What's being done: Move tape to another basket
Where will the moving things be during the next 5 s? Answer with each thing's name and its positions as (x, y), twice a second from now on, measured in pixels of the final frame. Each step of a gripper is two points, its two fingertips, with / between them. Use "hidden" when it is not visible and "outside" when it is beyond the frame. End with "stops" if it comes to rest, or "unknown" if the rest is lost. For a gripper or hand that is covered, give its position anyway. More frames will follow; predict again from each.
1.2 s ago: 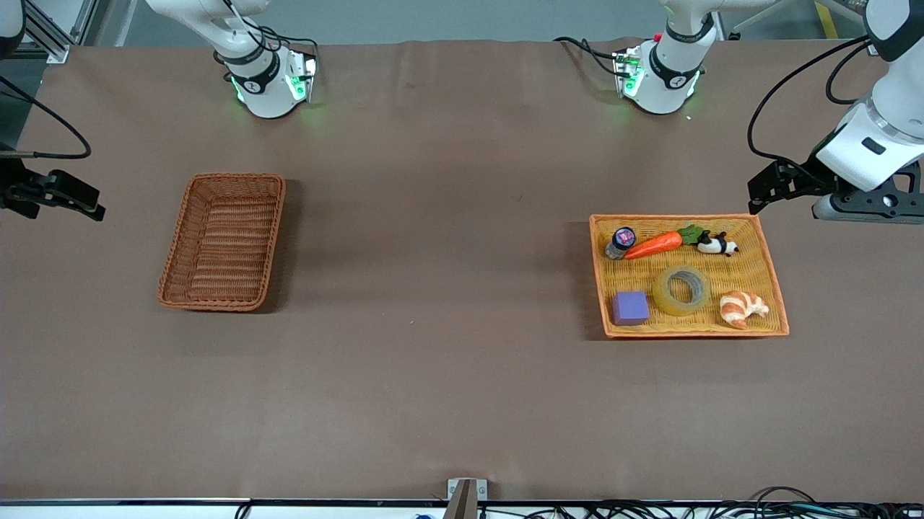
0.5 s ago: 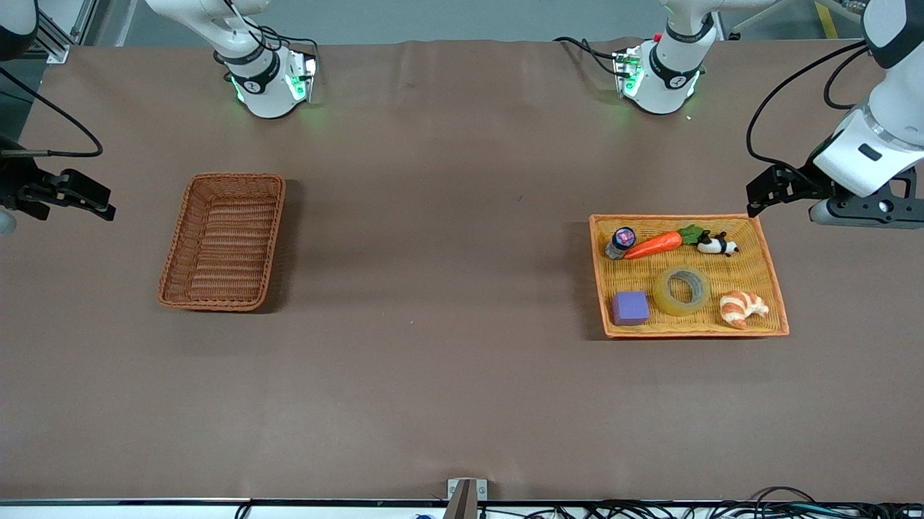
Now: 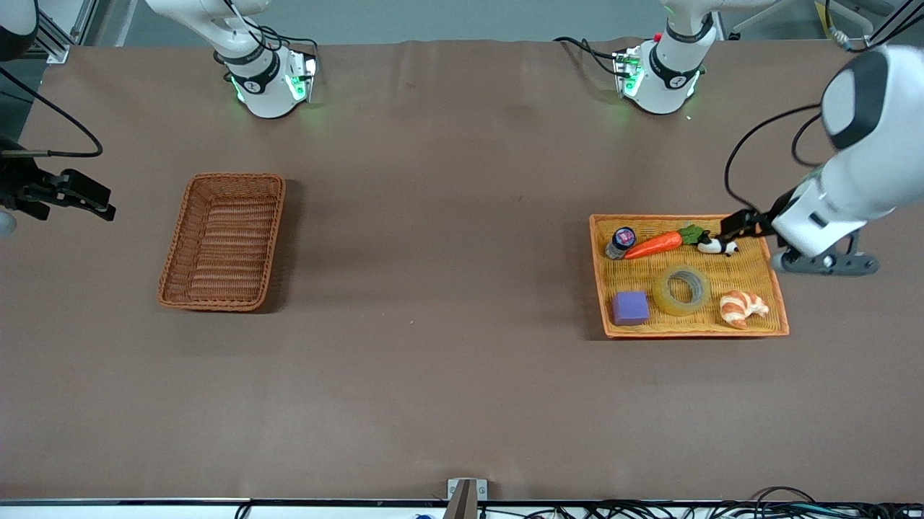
yellow tape roll: (680, 291) (680, 291) (680, 291) (685, 293) (695, 297) (630, 284) (512, 257) (437, 255) (421, 264) stops
robot's left gripper: (726, 239)/(777, 241) (708, 274)/(752, 275) (694, 283)/(733, 282) (688, 289)/(713, 286) (709, 295)/(718, 294) (649, 285)/(659, 284) (521, 259)/(530, 259) (450, 257)/(459, 257) (425, 265)/(441, 267) (432, 268)/(475, 268) (537, 272)/(587, 272)
robot's right gripper: (49, 214)/(110, 215) (49, 214)/(110, 215) (49, 214)/(110, 215) (49, 214)/(109, 215) (49, 214)/(109, 215) (48, 214)/(109, 215) (48, 214)/(109, 215) (47, 214)/(107, 215) (47, 215)/(107, 216) (92, 232)/(151, 229) (269, 260)/(320, 255)

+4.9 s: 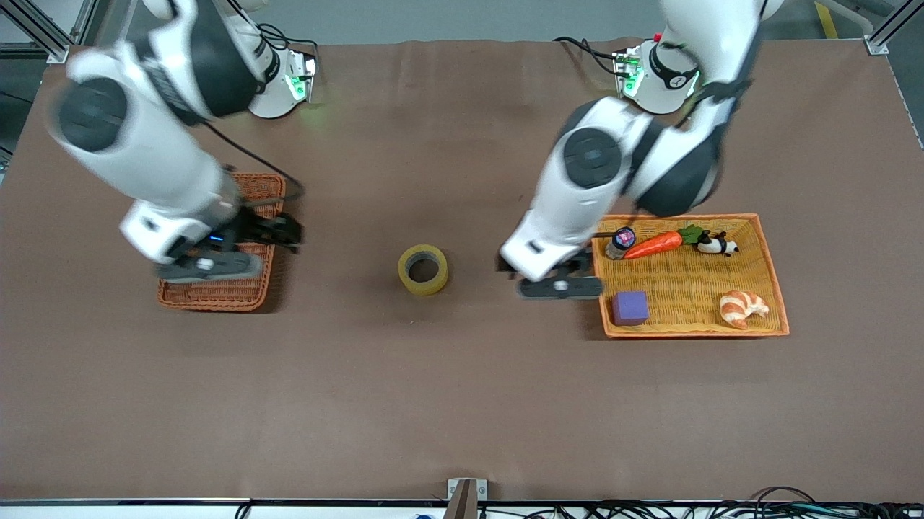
yellow tape roll: (423, 270) (423, 270) (423, 270) (423, 270) (421, 270) (413, 271) (314, 268) (235, 260) (224, 247) stops
robot's left gripper: (513, 274)/(561, 274) (639, 255)/(694, 256) (753, 227)/(815, 230) (775, 214)/(836, 216) (765, 205)/(825, 207) (771, 205)/(831, 207) (773, 204)/(833, 206) stops
robot's right gripper: (239, 254)/(292, 249) (351, 285)/(394, 279) (381, 277)/(419, 270) (389, 273)/(424, 264) (396, 273)/(418, 267) (394, 271)/(403, 270) (280, 278)/(291, 278) (202, 267)/(213, 265) (194, 253)/(203, 251) (194, 251)/(215, 248) (138, 265)/(183, 262)

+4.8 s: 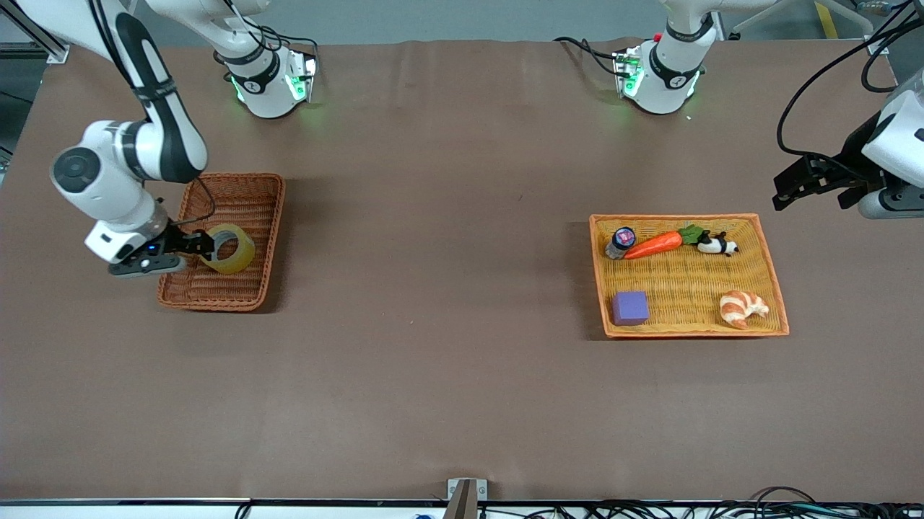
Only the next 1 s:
robot's right gripper: (168, 262)/(205, 257) (107, 267)/(158, 265) (59, 229)/(119, 231)

